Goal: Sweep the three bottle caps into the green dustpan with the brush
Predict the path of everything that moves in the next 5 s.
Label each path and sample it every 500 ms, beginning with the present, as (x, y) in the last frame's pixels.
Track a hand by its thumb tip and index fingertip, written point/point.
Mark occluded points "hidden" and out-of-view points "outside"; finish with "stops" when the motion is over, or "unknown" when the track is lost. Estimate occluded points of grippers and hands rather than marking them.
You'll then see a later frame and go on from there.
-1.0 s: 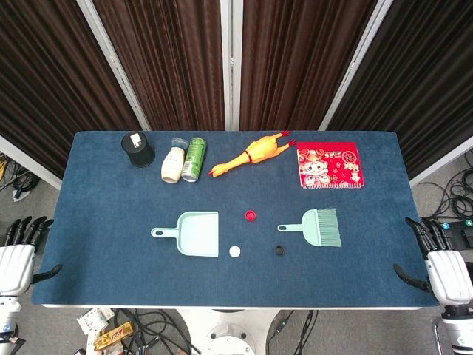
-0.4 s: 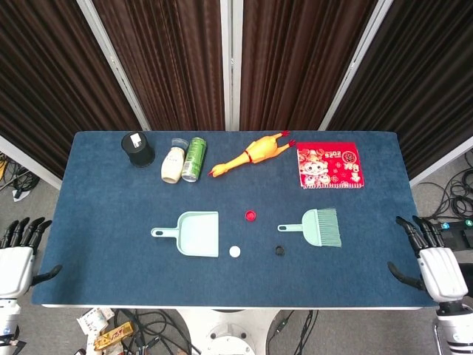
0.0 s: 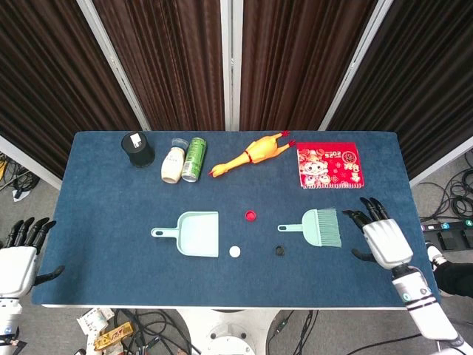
green dustpan: (191, 234) (191, 234) (191, 234) (191, 234) (191, 234) (191, 234) (191, 234) (191, 234) (192, 233) (196, 233) (201, 235)
green hand brush: (315, 228) (315, 228) (315, 228) (315, 228) (316, 225) (323, 206) (331, 201) (333, 204) (324, 215) (295, 220) (268, 224)
left robot hand: (64, 267)/(56, 221) (65, 268)/(57, 223) (67, 267)/(59, 222) (67, 266)/(60, 221) (76, 259)/(73, 216) (114, 245)/(123, 209) (149, 243)/(158, 215) (162, 241)/(167, 218) (166, 241)/(172, 218) (170, 239)/(177, 217) (176, 238)/(184, 216)
right robot hand: (353, 251)/(343, 212) (297, 231)/(287, 214) (290, 231)/(281, 214) (291, 232)/(282, 217) (295, 229)/(286, 213) (306, 209)/(300, 191) (316, 199)/(310, 183) (317, 201)/(312, 185) (310, 213)/(304, 196) (282, 221)/(274, 204) (254, 226)/(246, 211)

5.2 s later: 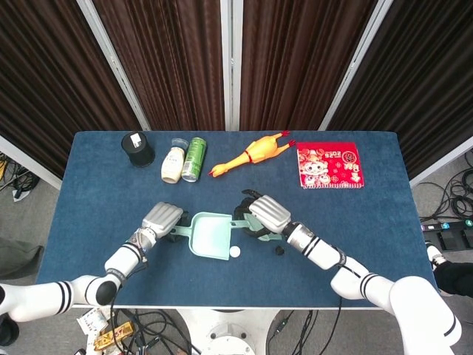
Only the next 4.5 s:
green dustpan: (203, 235) (210, 237) (215, 240) (221, 241) (229, 242) (236, 242) stops
green hand brush: (258, 226) (254, 231) (268, 241) (269, 246) (257, 244) (244, 240) (251, 235) (295, 226) (318, 223) (319, 222)
white bottle cap: (235, 251) (240, 252) (243, 253) (246, 254) (250, 254) hidden (242, 256) stops
black bottle cap: (279, 251) (279, 251) hidden hidden hidden hidden (241, 245) stops
left robot hand: (178, 237)/(186, 216) (185, 239)/(194, 217) (189, 241)/(200, 220) (194, 242)/(206, 221) (203, 243)/(214, 221) (210, 243)/(220, 220) (209, 240)/(219, 216) (199, 228)/(209, 204) (162, 215)/(170, 189) (98, 221)/(99, 193)
right robot hand: (243, 229)/(235, 214) (243, 236)/(233, 220) (258, 245)/(249, 229) (257, 249)/(252, 234) (245, 247)/(240, 233) (234, 243)/(230, 229) (240, 238)/(237, 224) (282, 234)/(274, 218) (304, 236)/(288, 211) (353, 232)/(347, 194)

